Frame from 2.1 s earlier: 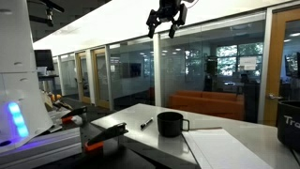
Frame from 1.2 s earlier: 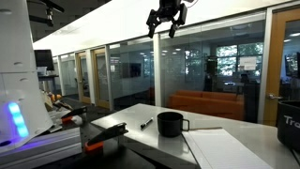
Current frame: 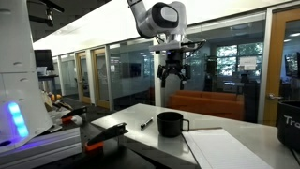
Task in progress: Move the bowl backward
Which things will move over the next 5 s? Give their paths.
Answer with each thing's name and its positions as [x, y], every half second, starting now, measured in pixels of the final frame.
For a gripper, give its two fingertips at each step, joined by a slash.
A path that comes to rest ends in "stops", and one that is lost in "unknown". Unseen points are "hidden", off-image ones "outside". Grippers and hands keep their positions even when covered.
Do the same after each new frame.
black mug: [171, 124] [171, 124] [171, 124] [171, 124] [171, 124] [171, 124] [172, 124] [172, 124] [178, 116] [183, 107] [187, 101]
gripper: [182, 90]/[164, 88] [178, 101]/[162, 99] [172, 105]/[157, 102] [173, 113]/[158, 110] [169, 113]/[154, 110] [164, 117]/[150, 115] [164, 124]/[152, 121] [162, 124]/[158, 123] [169, 113]/[168, 113] [175, 100]/[174, 100] [176, 101]/[175, 101]

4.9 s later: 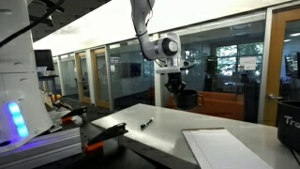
black mug: [187, 100] [186, 103] [185, 105] [184, 108] [184, 110] [184, 111] [184, 112] stops
gripper: [177, 99]/[176, 99] [177, 105]/[176, 105] [176, 105]/[175, 105] [175, 107]/[175, 107] [175, 109]/[175, 109] [175, 111]/[174, 111] [175, 112]/[175, 112] [175, 112]/[175, 112] [178, 111]/[172, 111] [186, 100]/[174, 100] [186, 85]/[174, 86]

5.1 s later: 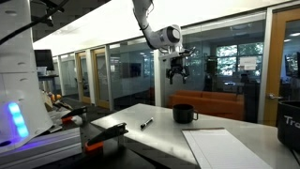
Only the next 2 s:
gripper: [184, 84]/[172, 84] [165, 76]/[151, 76] [154, 80]/[139, 80] stops

